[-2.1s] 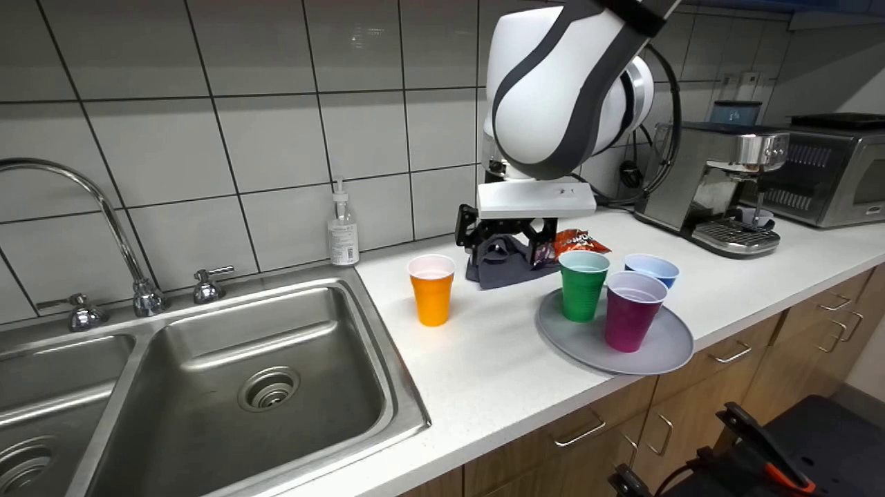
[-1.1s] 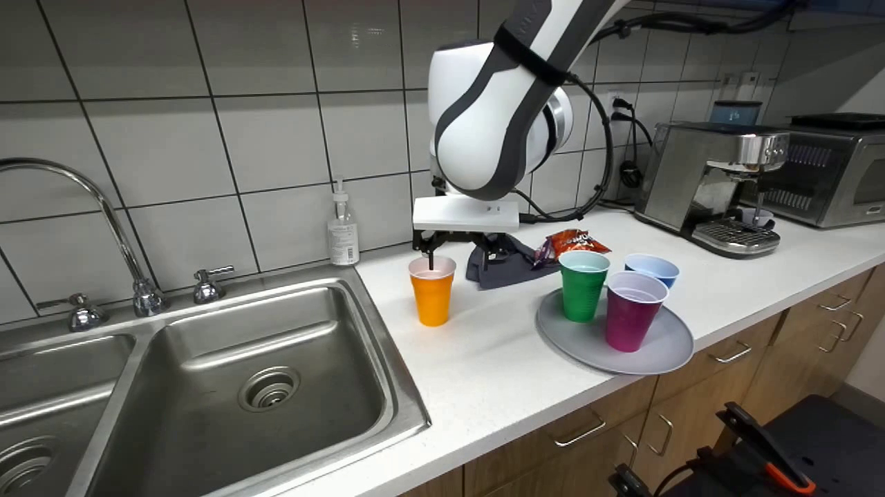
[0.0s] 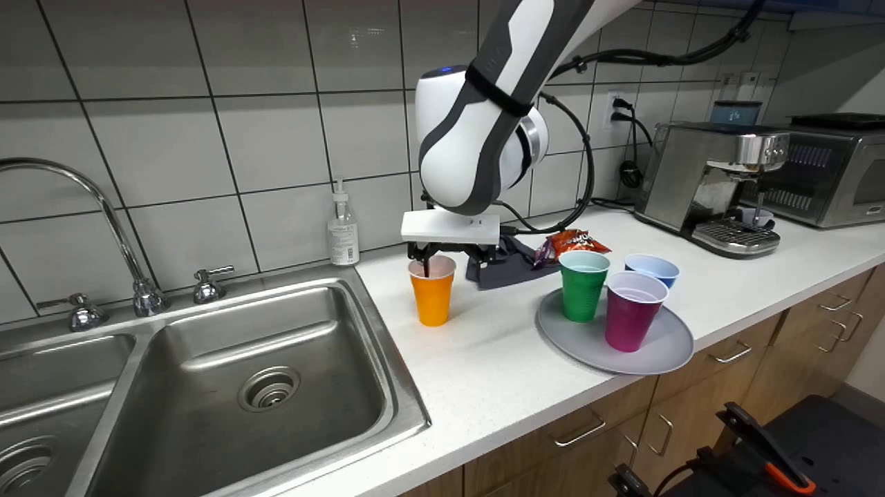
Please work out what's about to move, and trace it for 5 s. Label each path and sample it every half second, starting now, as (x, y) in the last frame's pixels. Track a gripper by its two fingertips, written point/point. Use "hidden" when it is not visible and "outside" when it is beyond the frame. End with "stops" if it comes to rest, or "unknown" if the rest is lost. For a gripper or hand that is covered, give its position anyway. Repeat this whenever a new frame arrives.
orange plastic cup: (433, 290) (433, 290) (432, 290) (430, 289) (430, 284) (438, 275) (460, 271) (483, 271) (500, 270) (512, 270) (524, 273)
gripper: (475, 274)/(429, 275) (471, 277)/(433, 277) (458, 278)/(448, 278) (451, 274)/(449, 274) (450, 268)/(447, 268) (458, 260)/(456, 259) (483, 256)/(480, 256) (507, 256)/(504, 256) (525, 256)/(522, 256) (537, 255)/(534, 255) (548, 256)/(545, 256)

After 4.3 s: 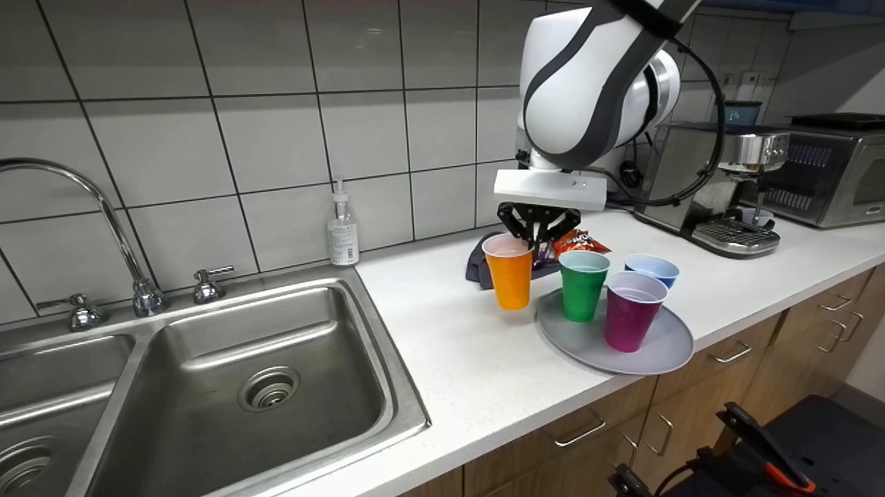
orange plastic cup: (509, 269) (519, 271) (534, 276) (544, 279) (553, 282) (561, 285) (567, 289) (570, 291) (572, 294) (577, 305) (578, 308)
gripper: (533, 256)/(530, 255) (544, 255)/(541, 255) (559, 260)/(556, 260) (569, 262)/(566, 261) (578, 264)/(575, 264) (586, 269)/(583, 268) (592, 272)/(589, 272) (595, 274)/(592, 274) (597, 277)/(594, 277) (605, 279)/(588, 279) (622, 275)/(573, 274)

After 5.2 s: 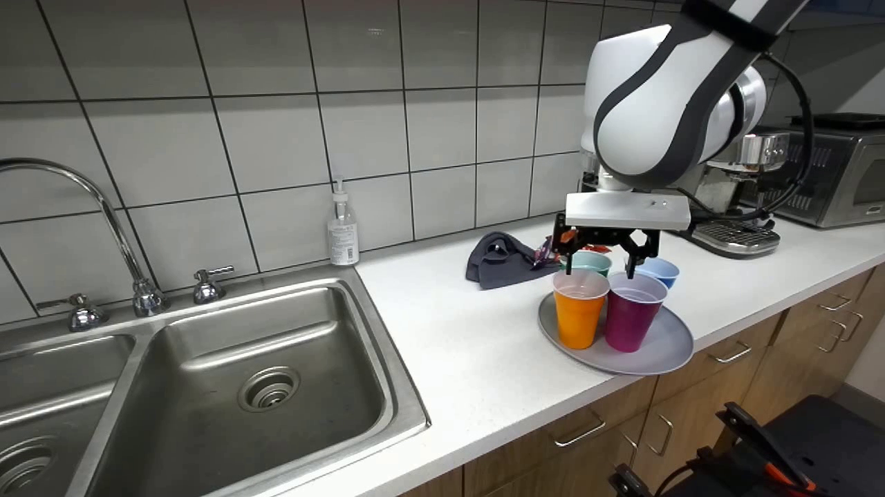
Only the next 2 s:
gripper: (626, 273)/(570, 272) (624, 265)/(569, 264) (619, 249)/(565, 250) (614, 238)/(559, 241) (610, 227)/(555, 232)

